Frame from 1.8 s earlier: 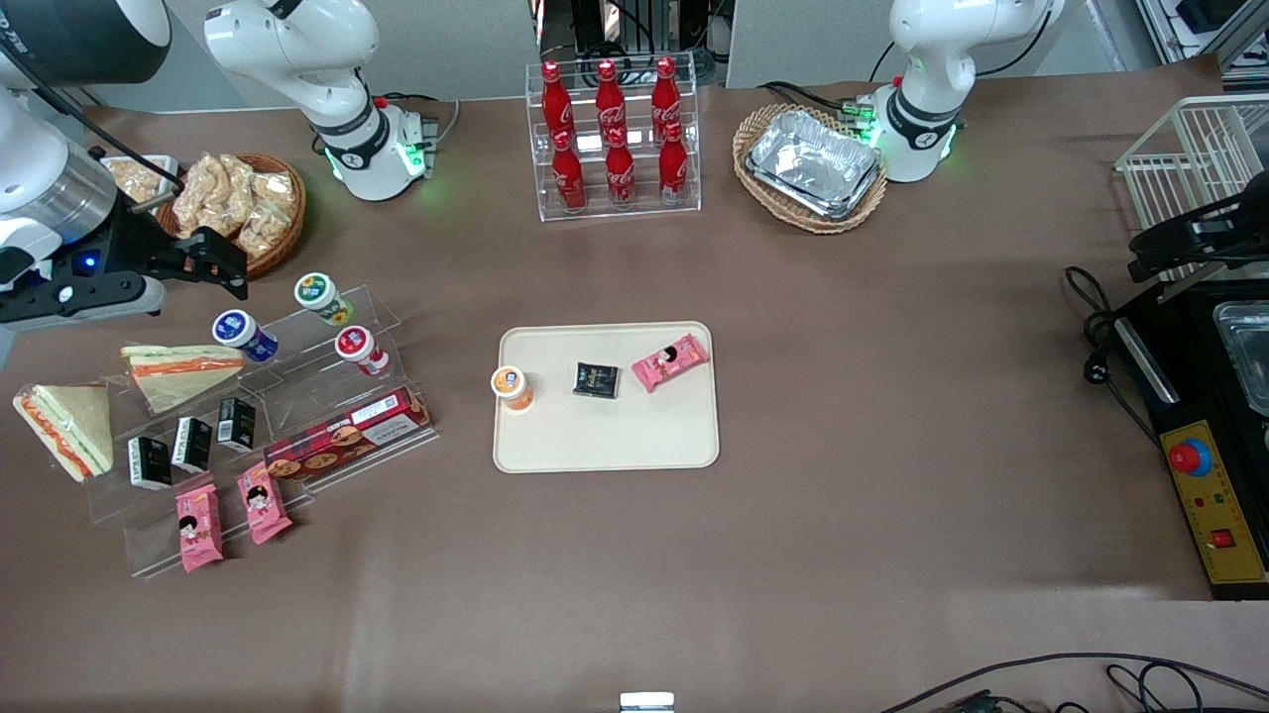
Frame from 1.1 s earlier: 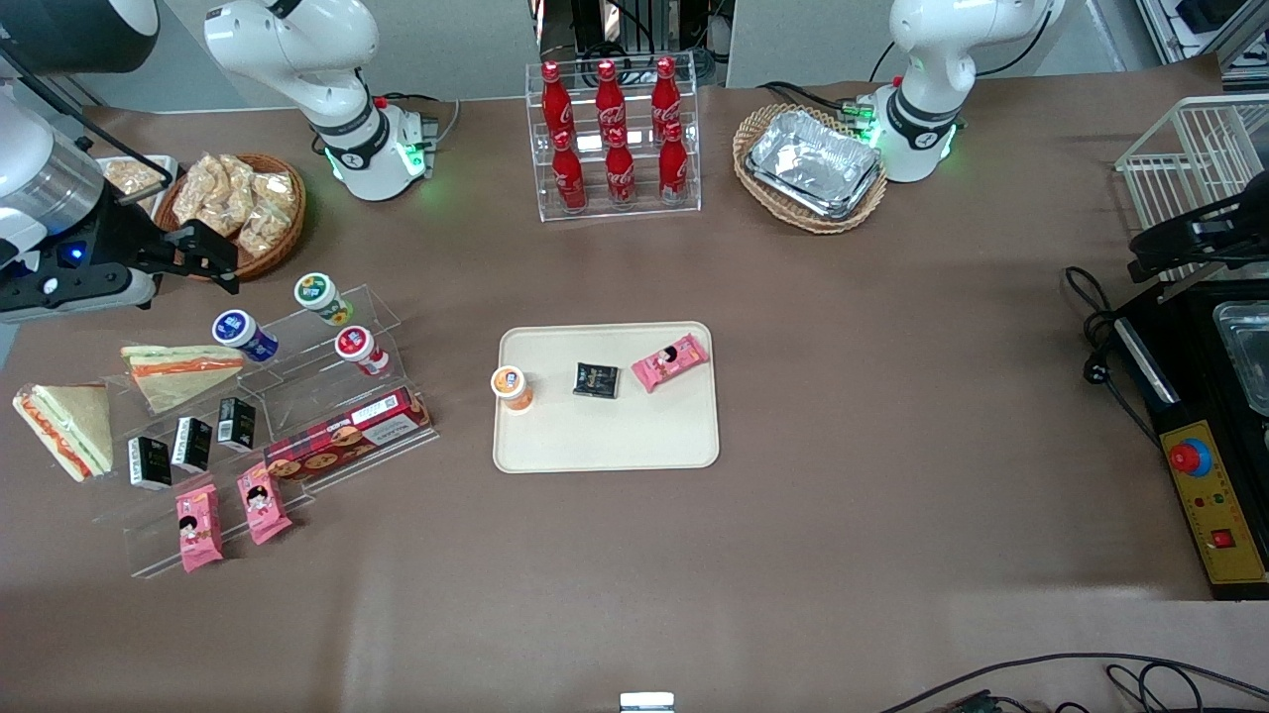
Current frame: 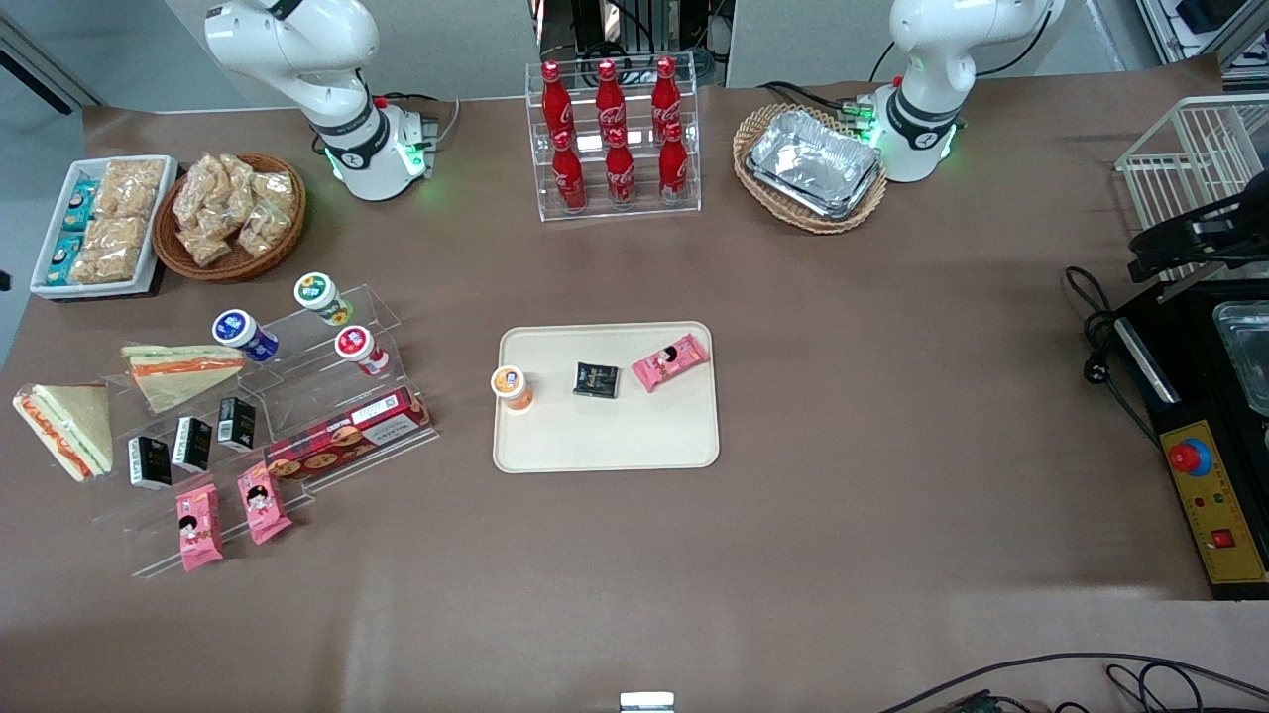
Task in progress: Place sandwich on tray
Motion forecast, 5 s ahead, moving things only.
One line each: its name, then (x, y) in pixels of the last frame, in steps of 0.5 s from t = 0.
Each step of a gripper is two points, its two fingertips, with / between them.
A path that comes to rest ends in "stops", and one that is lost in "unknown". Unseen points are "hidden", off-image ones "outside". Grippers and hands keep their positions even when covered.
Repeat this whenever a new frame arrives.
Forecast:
wrapped triangular sandwich: (69, 428) (69, 428) (69, 428) (69, 428) (69, 428) (69, 428) (69, 428) (69, 428) (66, 438) (44, 430) (141, 398)
gripper: outside/(13, 285) outside outside/(34, 360) outside/(43, 383) outside/(53, 385) (4, 417)/(66, 390) (8, 417)/(66, 392) (30, 414)/(79, 392) (54, 414)/(79, 403) (21, 407)/(39, 399) (124, 365)/(140, 362)

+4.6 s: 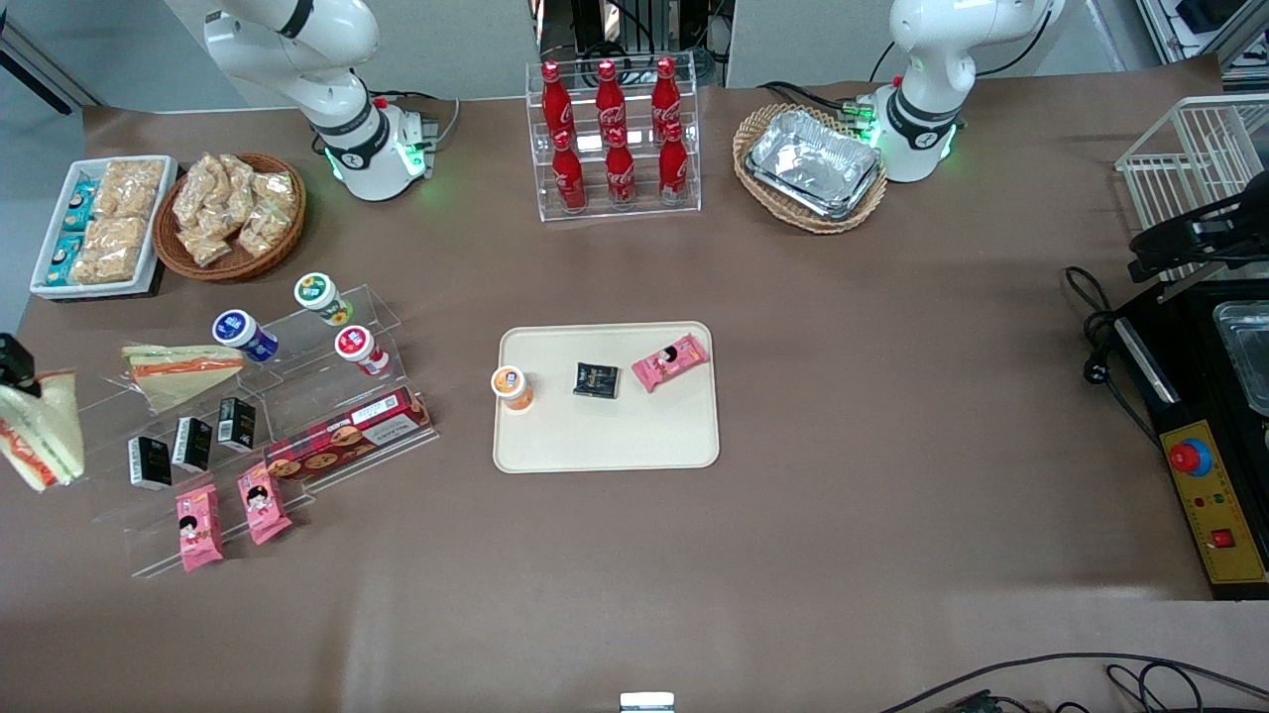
wrapped triangular sandwich: (40, 428) (164, 391) (288, 354) (398, 335) (473, 358) (534, 382) (567, 400) (584, 415) (595, 428) stops
gripper: (27, 397)/(44, 390) (148, 358)/(165, 357) (301, 317)/(316, 323) (411, 303)/(422, 314) (496, 339)/(501, 353) (563, 369)/(565, 383) (603, 399)/(603, 412) (613, 412)/(613, 424) (618, 422)/(618, 434) stops

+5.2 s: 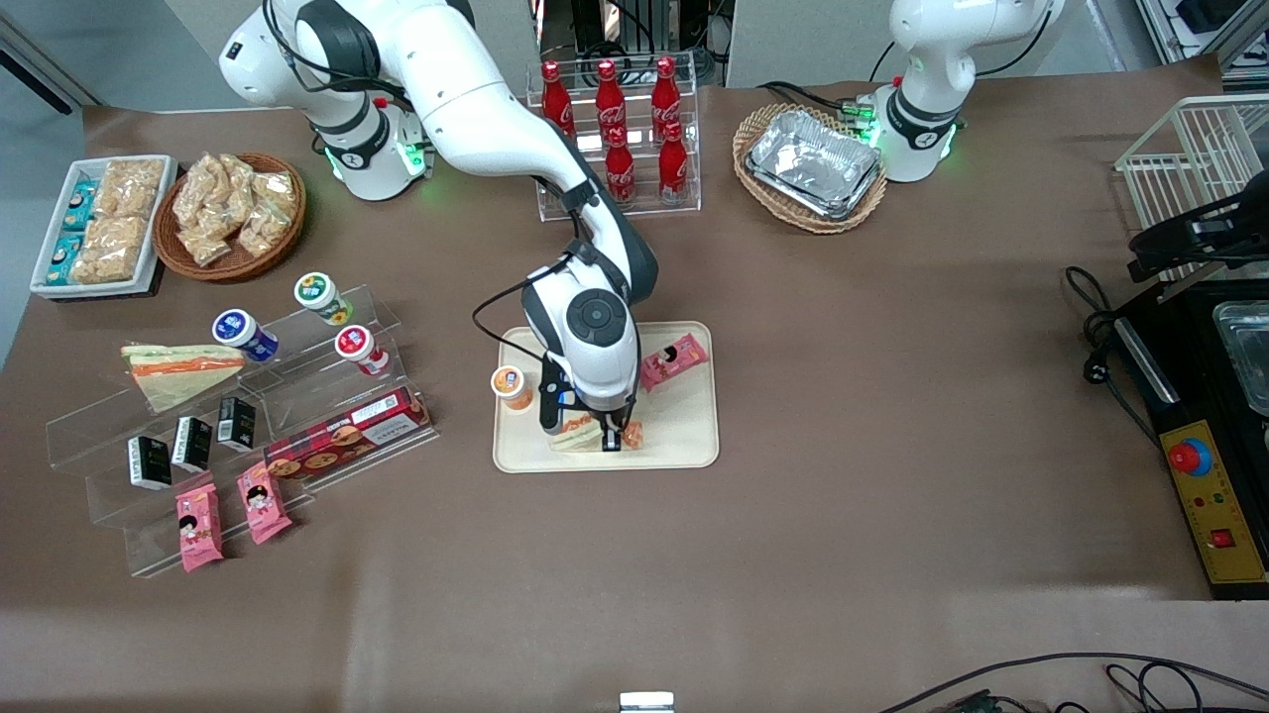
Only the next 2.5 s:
gripper: (616, 428)/(616, 440) (614, 425)/(618, 456) (617, 382)/(631, 435) (530, 373)/(554, 429) (391, 397)/(435, 436) (260, 406)/(327, 415)

